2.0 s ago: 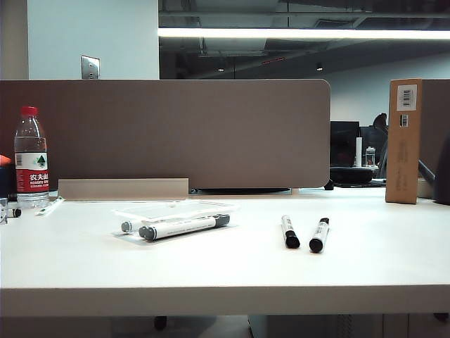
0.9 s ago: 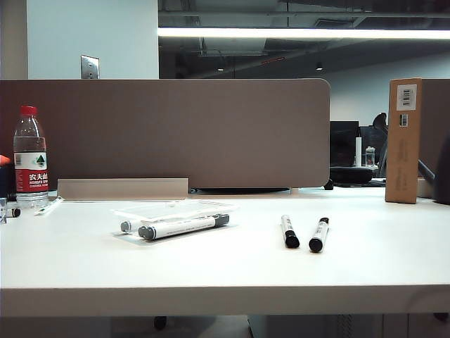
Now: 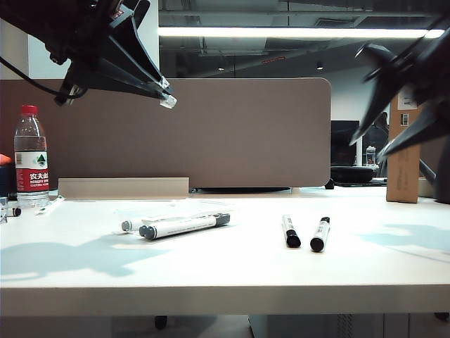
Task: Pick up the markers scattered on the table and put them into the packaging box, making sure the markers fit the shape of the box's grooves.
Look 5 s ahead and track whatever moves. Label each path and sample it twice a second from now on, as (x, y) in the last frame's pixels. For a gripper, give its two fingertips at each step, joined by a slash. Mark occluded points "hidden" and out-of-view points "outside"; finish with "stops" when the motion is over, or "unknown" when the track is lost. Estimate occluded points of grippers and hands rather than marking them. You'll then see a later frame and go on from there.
white marker with black cap: (320, 234) (320, 234) (320, 234) (330, 234) (342, 234) (295, 203) (212, 161) (184, 170) (176, 195) (177, 202) (176, 223)
robot's left gripper: (165, 96)/(168, 92) (163, 98)/(166, 95) (151, 113)/(154, 110) (150, 114)/(152, 112) (150, 114)/(152, 112) (134, 128)/(136, 127) (124, 134)/(126, 133) (109, 130)/(110, 129) (93, 131)/(95, 131) stops
robot's right gripper: (358, 137)/(383, 154) (306, 201)/(346, 214) (314, 214)/(348, 221) (319, 228)/(341, 233) (333, 230)/(340, 230) (304, 210)/(310, 214) (209, 151)/(212, 157) (193, 163)/(196, 168) (186, 189)/(189, 195) (186, 185)/(193, 198) (177, 178)/(184, 191)

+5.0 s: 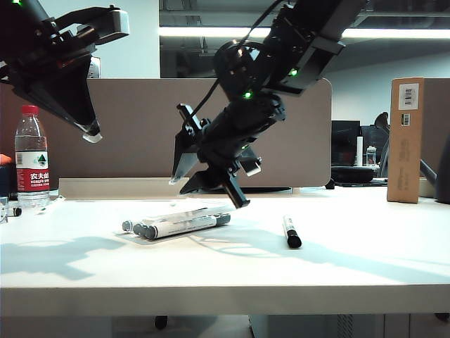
white marker with black cap: (290, 231) (290, 231) (290, 231) (292, 231) (297, 232) (298, 232) (299, 229) (247, 137) (215, 166) (182, 185) (173, 191)
robot's left gripper: (93, 132)/(95, 131) (95, 130)/(97, 129) (98, 127)/(99, 127) (98, 127)/(99, 127) (125, 115)/(126, 115) (123, 118)/(124, 117) (117, 122)/(117, 122) (115, 125)/(115, 125) (100, 129)/(101, 129) (63, 112)/(64, 112) (63, 112)/(63, 112)
robot's right gripper: (177, 178)/(184, 191) (245, 153)/(247, 155) (282, 191)/(299, 195) (288, 216)/(305, 219) (286, 222)/(303, 225) (289, 228)/(301, 230) (292, 226)/(298, 227) (241, 134)/(245, 135) (211, 165)/(212, 163) (180, 184)/(180, 181) (170, 192)/(170, 189)

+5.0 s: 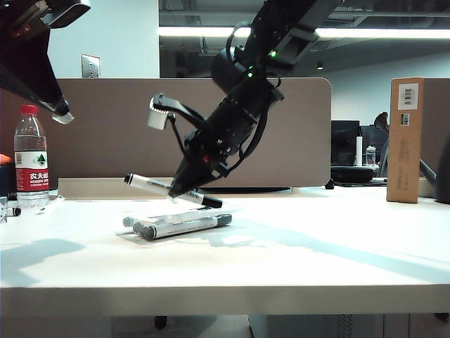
white marker with black cap: (173, 191) (171, 194) (181, 195) (178, 210) stops
robot's left gripper: (63, 112)/(63, 112) (62, 113)/(63, 112) (62, 113)/(63, 112) (62, 112)/(63, 112) (63, 112)/(63, 112) (69, 107)/(69, 107) (66, 22)/(66, 21) outside outside outside outside
robot's right gripper: (171, 189)/(171, 186) (168, 192)/(168, 190) (178, 194)/(178, 191) (179, 199)/(182, 188) (185, 146)/(188, 144) (241, 108)/(242, 109) (256, 48)/(257, 50) (296, 5)/(298, 7) (301, 25)/(304, 27) stops

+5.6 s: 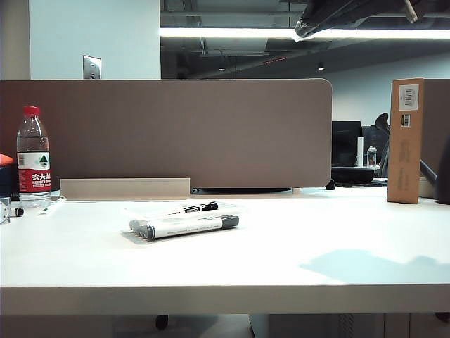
robot's right gripper: (301, 25)/(304, 27) (301, 25)/(304, 27) (301, 25)/(304, 27) (301, 25)/(304, 27) (301, 25)/(304, 27) (301, 25)/(304, 27) outside/(374, 1) outside outside outside outside

